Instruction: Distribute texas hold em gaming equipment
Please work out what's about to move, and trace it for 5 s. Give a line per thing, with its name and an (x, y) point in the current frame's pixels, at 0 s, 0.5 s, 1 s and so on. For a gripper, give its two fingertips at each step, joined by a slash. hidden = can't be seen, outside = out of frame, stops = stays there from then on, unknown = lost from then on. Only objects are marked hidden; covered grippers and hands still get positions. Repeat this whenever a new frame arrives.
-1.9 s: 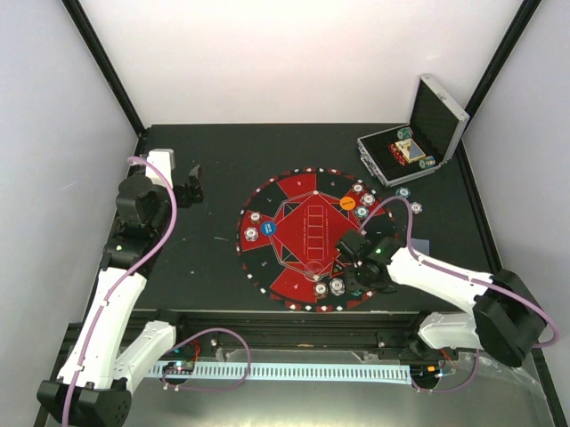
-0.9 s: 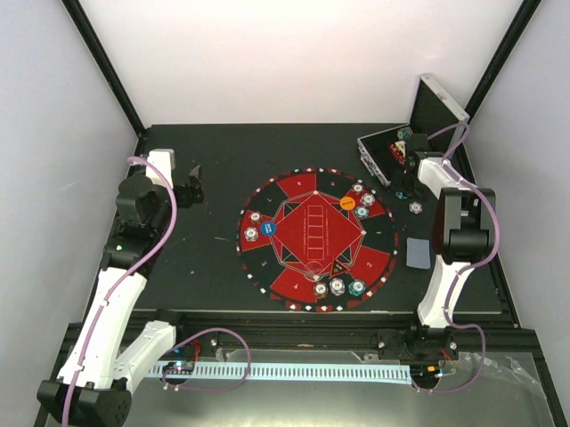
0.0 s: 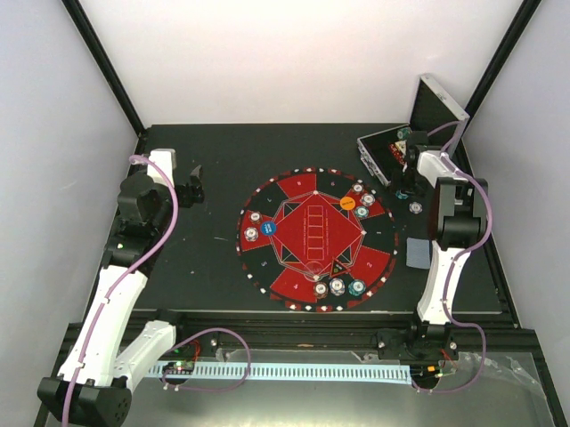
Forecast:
robot's right gripper: (395, 192)/(412, 195) (396, 192)/(411, 195) (395, 193)/(409, 195) (396, 193)/(408, 195) (399, 180)/(411, 182) (329, 198)/(340, 195) (265, 221)/(275, 215) (265, 217)/(275, 212) stops

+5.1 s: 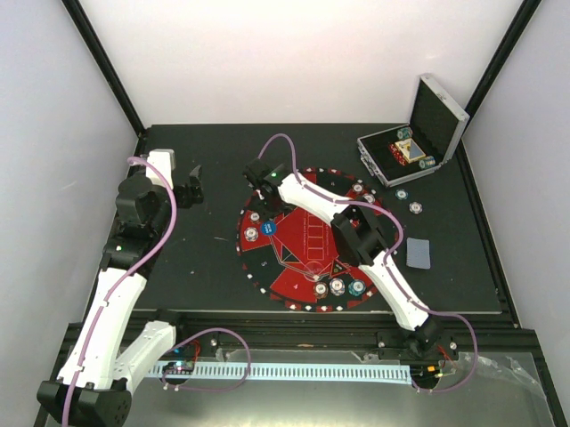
robot's left gripper: (160, 165)/(199, 167) (160, 165)/(199, 167) (159, 165)/(198, 167) (166, 165)/(204, 168) (169, 166)/(208, 169) stops
robot's right gripper: (266, 216)/(279, 209) (269, 203)/(290, 193) (393, 232)/(423, 239) (416, 238)/(443, 258) (409, 240)/(434, 260) (404, 235)/(429, 254) (402, 240)/(427, 259) (401, 245)/(426, 260) (405, 250)/(426, 261) (402, 250)/(424, 260) (401, 247)/(421, 256)

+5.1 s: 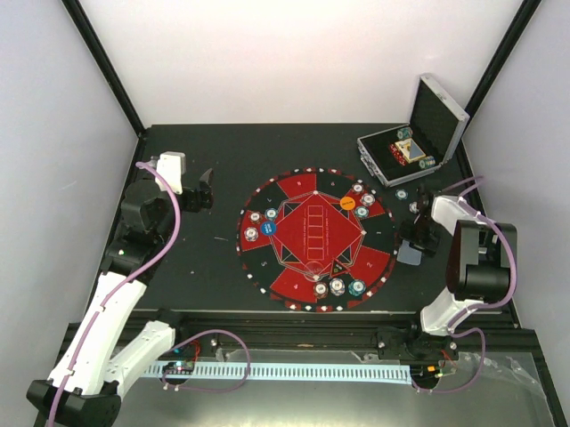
blue-backed card deck: (411, 251) (406, 246) (376, 238) (351, 235) (347, 234) (346, 234) (328, 234) (306, 234) (300, 246) (299, 251) (292, 246)
blue-backed playing card: (411, 251) (406, 246) (376, 238) (351, 235) (347, 234) (346, 234) (328, 234) (306, 234) (300, 246) (299, 251) (292, 246)
robot's left gripper: (172, 166)/(211, 170) (183, 167)/(220, 174) (293, 219)/(316, 230) (325, 235)/(345, 244) (335, 232)/(347, 236) (338, 234)/(340, 235) (331, 233)/(334, 233) (293, 231)/(294, 232) (290, 252)/(290, 253) (290, 250)/(291, 256) (272, 216)/(287, 246)
robot's right gripper: (399, 245)/(419, 254) (396, 240)/(414, 249) (367, 231)/(383, 240) (342, 226)/(356, 235) (337, 224)/(350, 233) (338, 224)/(350, 233) (339, 209)/(364, 221) (326, 216)/(342, 216) (305, 239)/(309, 237) (305, 244)/(305, 243) (300, 239)/(301, 240)

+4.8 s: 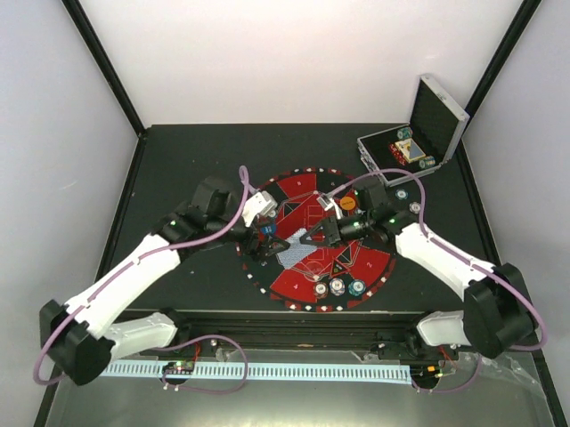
blue-backed card deck: (295, 249) (287, 240) (284, 236) (286, 236) (287, 238) (286, 240) (286, 242) stops
blue-backed playing card: (295, 249) (287, 239) (284, 235) (286, 235) (287, 237) (286, 239) (286, 241) stops
robot's left gripper: (275, 222)/(289, 246) (278, 218)/(292, 250) (278, 217)/(293, 249) (280, 217)/(295, 248) (279, 224)/(294, 254) (281, 233)/(291, 253) (281, 238)/(291, 260) stops
robot's right gripper: (301, 241)/(302, 241) (294, 231)/(295, 232) (289, 230)/(289, 231) (286, 231)/(287, 231) (287, 233)/(288, 234) (287, 236)/(288, 236) (287, 238)/(288, 239) (287, 239)/(289, 240) stops

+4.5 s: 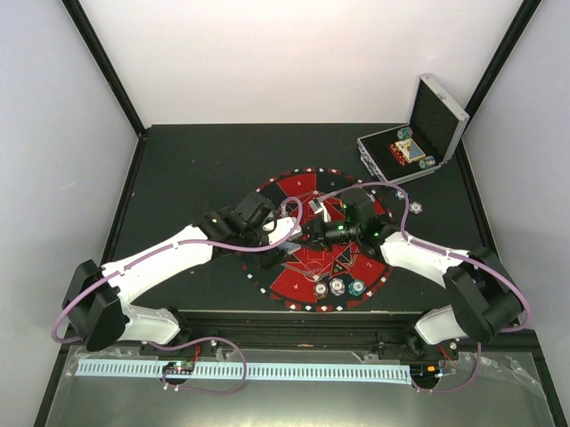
blue-backed playing card: (286, 241) (284, 244) (283, 246) (282, 248) (282, 248) (282, 248) (284, 247) (285, 247) (289, 246) (297, 242) (302, 235)
robot's left gripper: (280, 239)/(288, 257) (281, 241)/(289, 259) (279, 246)/(286, 263) (277, 250)/(284, 267) stops
robot's right gripper: (287, 239)/(288, 240) (287, 241)/(290, 244) (289, 244)/(296, 248) (288, 248)/(297, 252) (281, 249)/(290, 253) (286, 248)/(294, 250) (289, 245)/(296, 247) (293, 243)/(294, 244) (298, 241)/(298, 241) (309, 234)/(309, 234) (312, 229)/(312, 229)

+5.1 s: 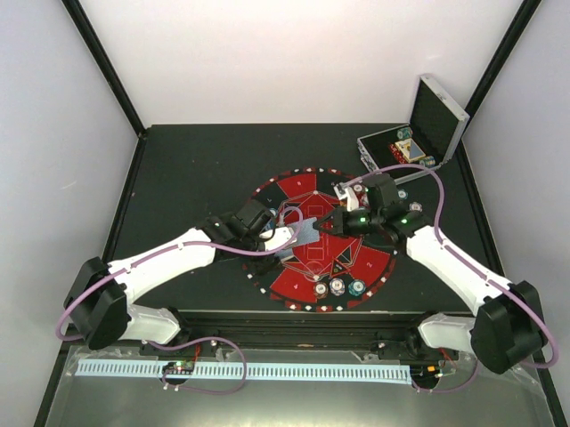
blue-backed card deck: (281, 249) (272, 240) (266, 234) (265, 233) (265, 233) (265, 235) (275, 249) (286, 263) (290, 270) stops
blue-backed playing card: (304, 232) (300, 217) (291, 196) (283, 195) (285, 204) stops
robot's left gripper: (274, 251)/(281, 266) (259, 237)/(268, 251) (257, 236)/(266, 250) (257, 234)/(265, 248) (256, 234)/(265, 248) (258, 237)/(267, 250) (278, 255)/(283, 270) (285, 271)/(289, 286) stops
robot's right gripper: (314, 225)/(314, 225) (318, 213)/(318, 213) (298, 195)/(298, 195) (292, 194)/(292, 194) (296, 208)/(297, 209) (303, 198)/(314, 213) (326, 223)/(346, 228) (302, 265)/(313, 266) (295, 267)/(305, 268) (293, 269)/(302, 270) (296, 265)/(302, 265)

